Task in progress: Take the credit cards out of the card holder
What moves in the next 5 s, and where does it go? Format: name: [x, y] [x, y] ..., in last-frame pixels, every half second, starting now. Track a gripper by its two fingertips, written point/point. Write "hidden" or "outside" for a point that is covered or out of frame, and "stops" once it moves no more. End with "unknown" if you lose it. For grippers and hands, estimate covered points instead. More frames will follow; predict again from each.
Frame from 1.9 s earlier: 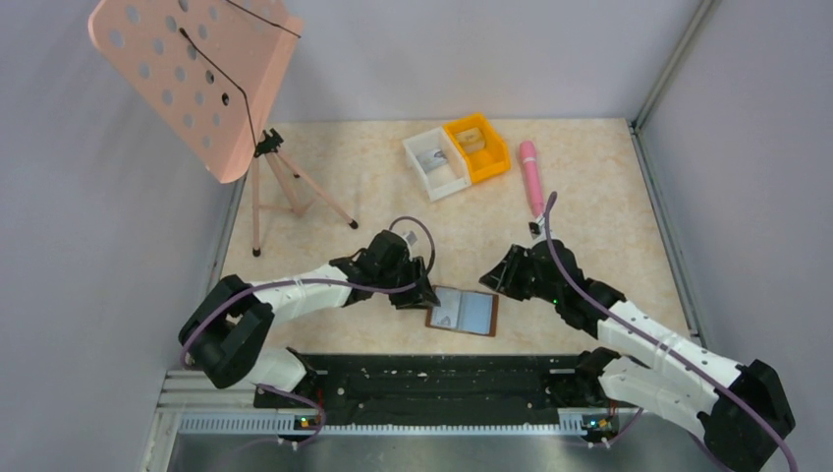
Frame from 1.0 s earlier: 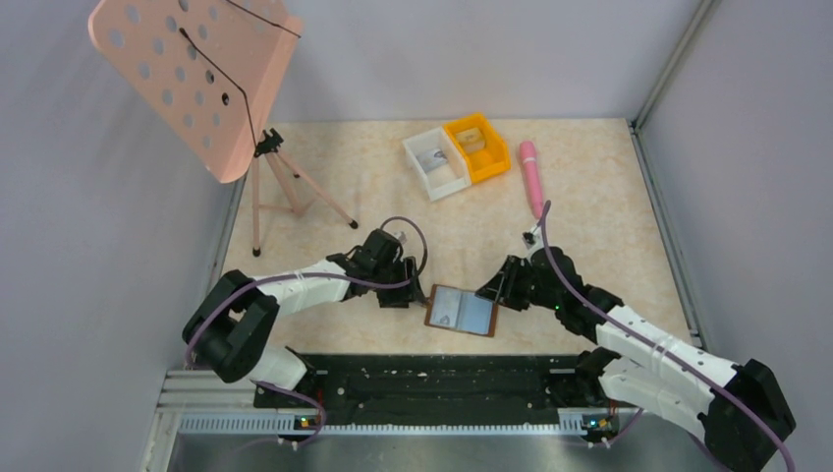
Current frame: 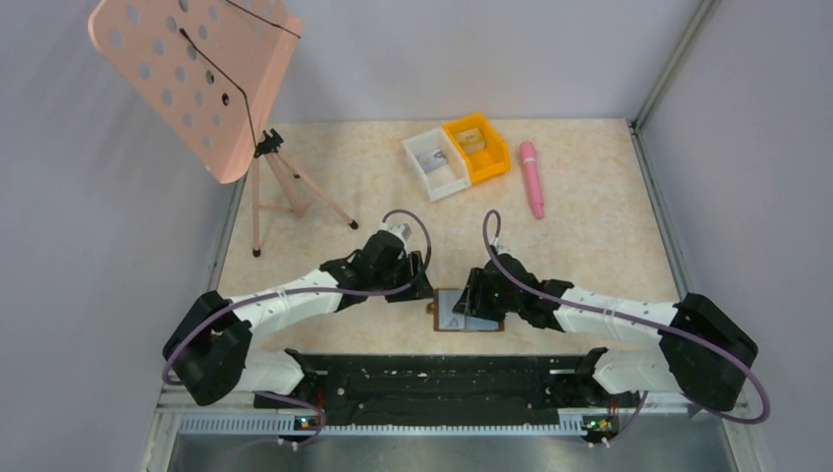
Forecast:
left gripper: [424, 300]/[435, 293] [422, 301]/[433, 297] [420, 311]/[428, 309] [400, 300]/[409, 295] [397, 299]/[406, 293] [400, 297]/[409, 292] [402, 299]/[411, 293] [401, 298]/[410, 293] stops
right gripper: [452, 309]/[467, 317] [440, 306]/[454, 314] [444, 304]/[454, 314] [434, 304]/[445, 314] [433, 304]/[445, 314] [433, 305]/[444, 317] [435, 310]/[446, 321] [433, 310]/[445, 321] [427, 310]/[440, 321] stops

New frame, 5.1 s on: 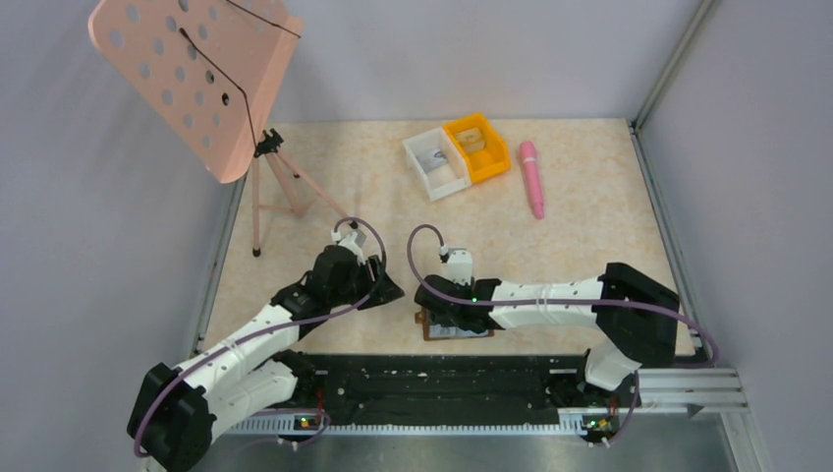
left gripper: [396, 299]/[405, 293] [406, 304]/[415, 300] [410, 295]/[419, 290] [423, 294]/[429, 290] [420, 306]/[426, 302] [420, 308]/[426, 304] [422, 310]/[427, 306] [430, 312]/[435, 308] stops
right gripper: [424, 310]/[437, 322] [431, 310]/[444, 321] [431, 308]/[448, 318] [429, 306]/[449, 318] [429, 307]/[450, 318] [426, 308]/[449, 319] [427, 310]/[447, 320] [434, 309]/[450, 319] [447, 309]/[461, 319] [454, 310]/[468, 319] [455, 303]/[469, 312]

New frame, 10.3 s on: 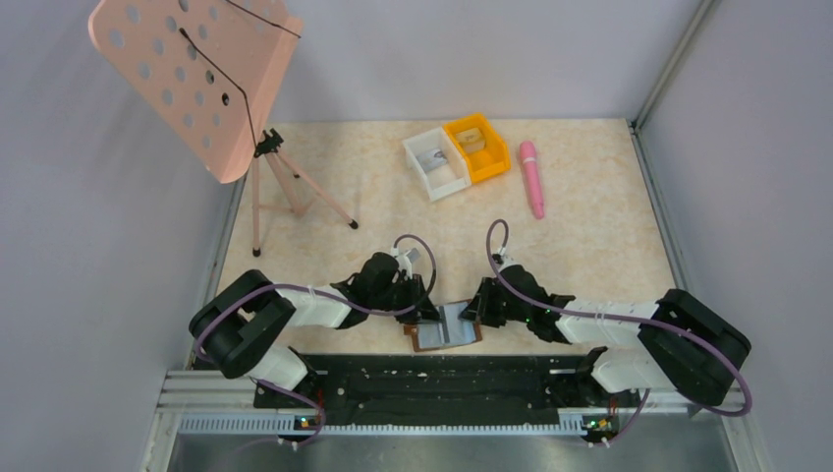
right gripper: [458, 316]/[472, 322] [461, 314]/[472, 321] [462, 314]/[474, 319] [462, 314]/[474, 320] [464, 315]/[475, 322] [461, 314]/[474, 321] [459, 317]/[473, 323] [458, 318]/[472, 325] [458, 318]/[473, 326] [466, 324]/[480, 332] [472, 326]/[485, 334]

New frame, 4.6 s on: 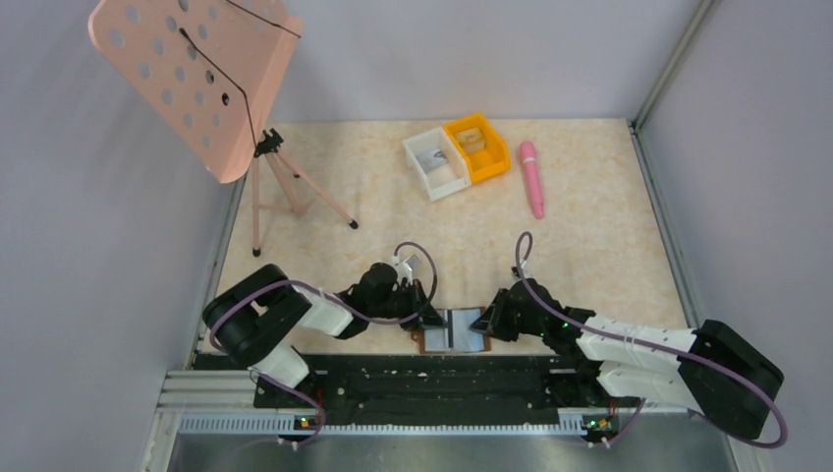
silver credit card: [449, 329] [443, 322] [438, 303] [430, 279] [426, 269] [428, 266] [449, 263] [469, 247] [465, 260] [464, 268] [457, 260]
left gripper: [442, 326]/[448, 323] [433, 321]/[438, 318] [428, 303]/[432, 299] [420, 282]/[424, 278] [416, 273]/[418, 268] [417, 271]/[418, 266] [421, 266]/[430, 252] [434, 263]/[441, 257] [445, 272]/[451, 266] [450, 274]/[454, 270] [445, 263]/[449, 259]
right gripper: [469, 326]/[482, 334] [471, 322]/[485, 331] [463, 289]/[481, 305] [452, 269]/[473, 291] [450, 263]/[447, 292] [441, 266]/[436, 288] [451, 261]/[447, 268] [475, 253]/[479, 258] [474, 265]/[475, 270] [474, 271]/[474, 276] [478, 273]/[487, 286]

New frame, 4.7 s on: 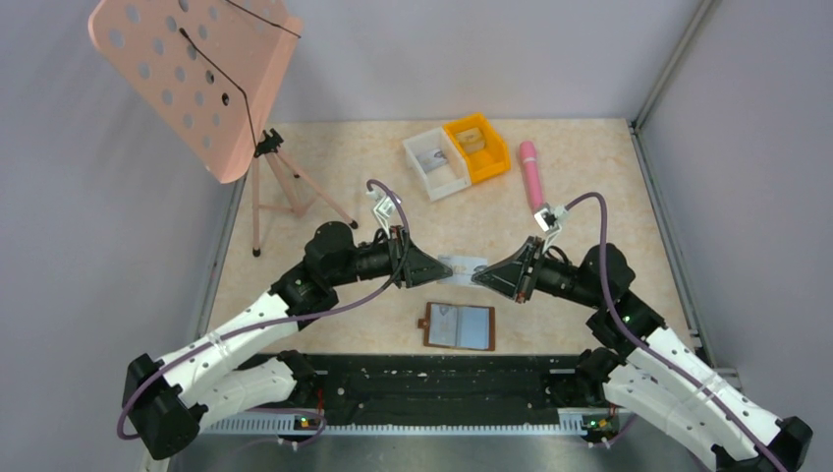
silver credit card: [463, 271] [452, 252] [442, 230] [437, 198] [432, 165] [431, 154] [431, 153] [431, 153] [431, 157] [431, 159] hidden
left gripper: [450, 274]/[454, 270] [441, 256]/[445, 252] [433, 235]/[437, 231] [430, 200]/[434, 196] [426, 166]/[431, 162] [425, 156]/[429, 151] [425, 154]/[430, 149] [426, 152]/[432, 145] [422, 149]/[430, 140] [420, 156]/[430, 146] [438, 182]/[449, 174]
right gripper: [472, 274]/[472, 279] [483, 272]/[497, 291] [491, 273]/[517, 302] [490, 280]/[515, 306] [490, 288]/[514, 311] [488, 284]/[512, 307] [489, 281]/[513, 305] [490, 280]/[515, 304] [489, 278]/[514, 302] [487, 275]/[511, 299] [488, 284]/[511, 304]

